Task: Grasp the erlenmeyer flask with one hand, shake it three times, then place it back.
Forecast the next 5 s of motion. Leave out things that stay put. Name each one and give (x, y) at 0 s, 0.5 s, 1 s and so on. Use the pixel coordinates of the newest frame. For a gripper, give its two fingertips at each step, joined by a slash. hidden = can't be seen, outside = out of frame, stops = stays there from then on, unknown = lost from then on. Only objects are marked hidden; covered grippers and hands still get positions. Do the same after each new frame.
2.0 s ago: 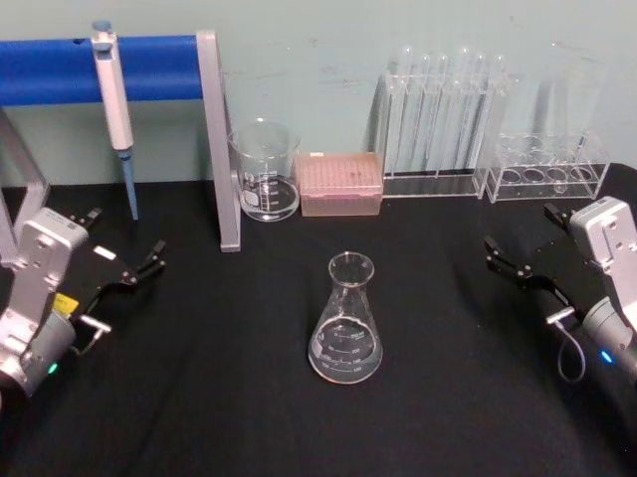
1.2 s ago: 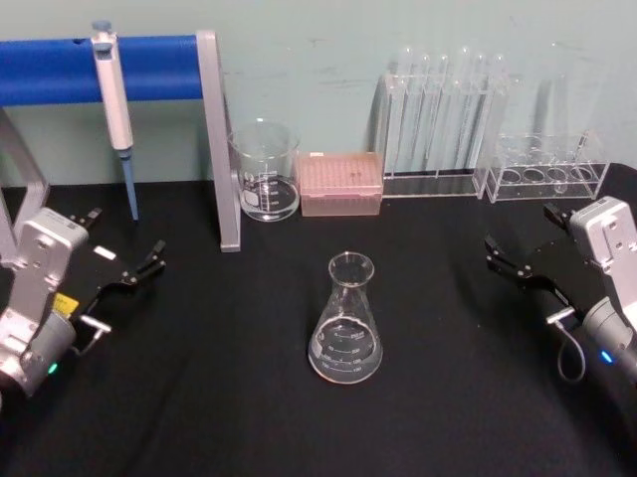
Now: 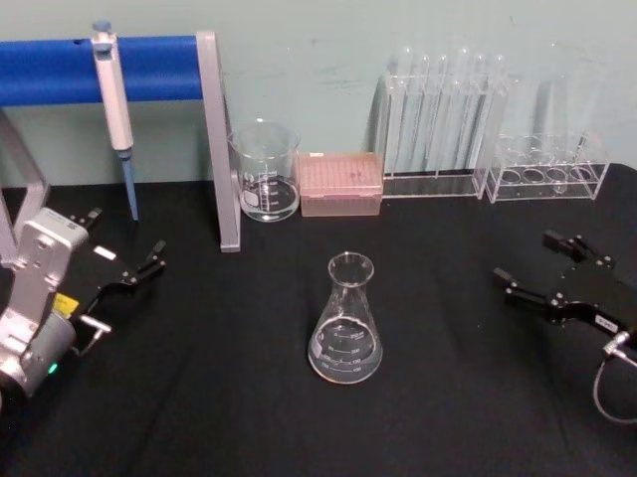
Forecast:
robot's right gripper: (503, 276)/(552, 240) (446, 297)/(482, 253) (398, 321)/(425, 272) (370, 317)/(395, 269) (349, 311)/(371, 263) (341, 309)/(362, 261) (334, 308)/(356, 260) (333, 310)/(354, 263) (333, 311)/(354, 264) (333, 311)/(355, 263) (335, 301)/(349, 271)

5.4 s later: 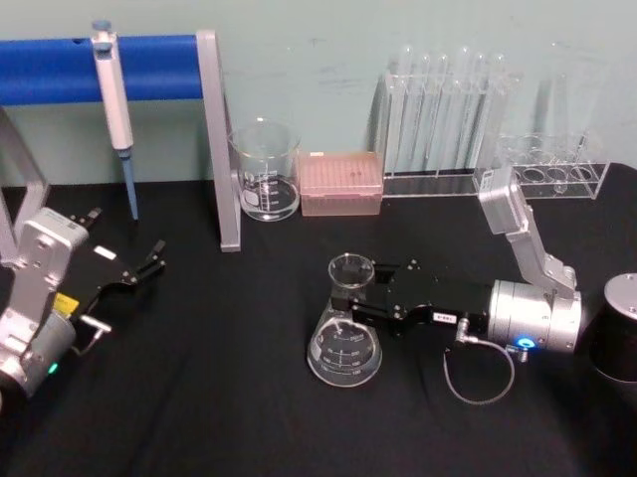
glass erlenmeyer flask: (345, 326) (345, 324) (361, 278) (415, 227) (477, 177) (463, 181) (377, 218) (405, 207) (434, 196) (462, 185) (436, 197)
robot's right gripper: (338, 297)/(348, 275) (338, 297)/(348, 275) (353, 247)/(368, 227) (411, 165)/(433, 148) (476, 135)/(504, 124) (460, 140)/(487, 128) (363, 181)/(384, 161) (310, 215)/(327, 191) (361, 177)/(384, 157) (460, 144)/(488, 132) (459, 151)/(487, 138)

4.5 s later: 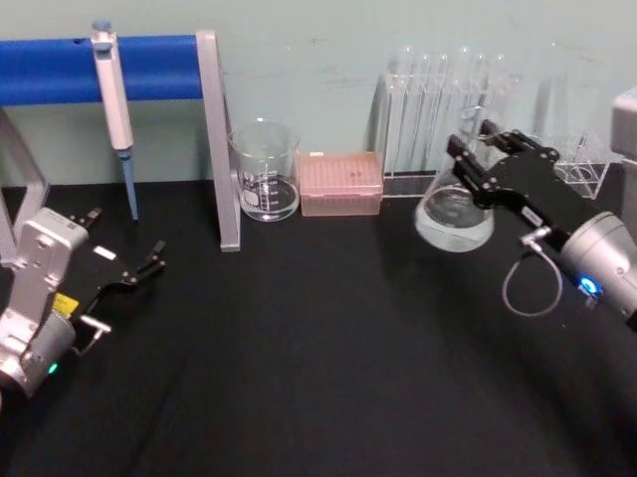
glass erlenmeyer flask: (462, 185) (436, 197) (361, 228) (318, 246) (370, 217) (432, 203) (467, 195) (395, 214) (364, 232) (368, 241) (370, 261)
robot's right gripper: (460, 144)/(488, 132) (459, 151)/(487, 138) (352, 189)/(374, 169) (306, 210)/(324, 186) (358, 179)/(381, 160) (477, 150)/(505, 139) (470, 154)/(497, 141) (382, 177)/(405, 158) (355, 194)/(375, 173) (357, 200)/(377, 180) (361, 223)/(379, 202)

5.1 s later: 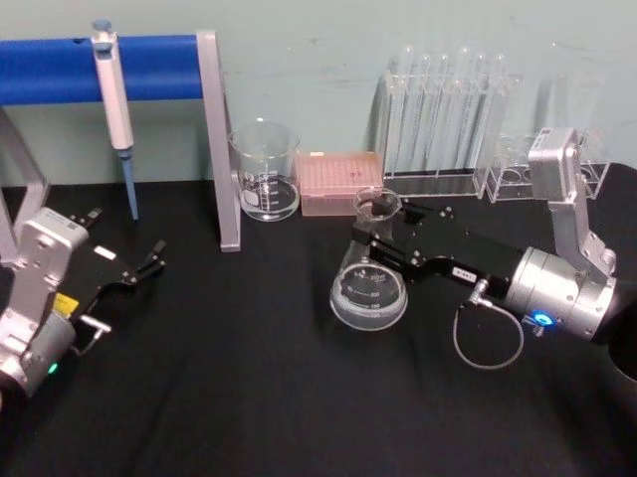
glass erlenmeyer flask: (370, 265) (363, 290) (358, 304) (356, 313) (356, 316) stops
robot's right gripper: (361, 228)/(378, 207) (353, 255)/(368, 234) (346, 273)/(359, 250) (344, 281)/(358, 259) (344, 285)/(357, 263) (345, 284)/(358, 262) (345, 284)/(358, 262) (340, 291)/(362, 256) (338, 298)/(366, 251) (339, 300)/(367, 255) (362, 310)/(390, 267)

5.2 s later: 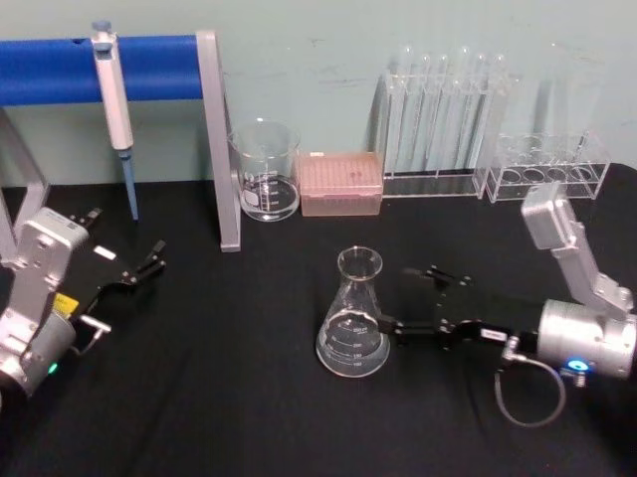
robot's right gripper: (383, 321)/(410, 277) (436, 279)/(472, 243) (451, 187)/(504, 161) (447, 222)/(500, 200) (445, 243)/(496, 222) stops

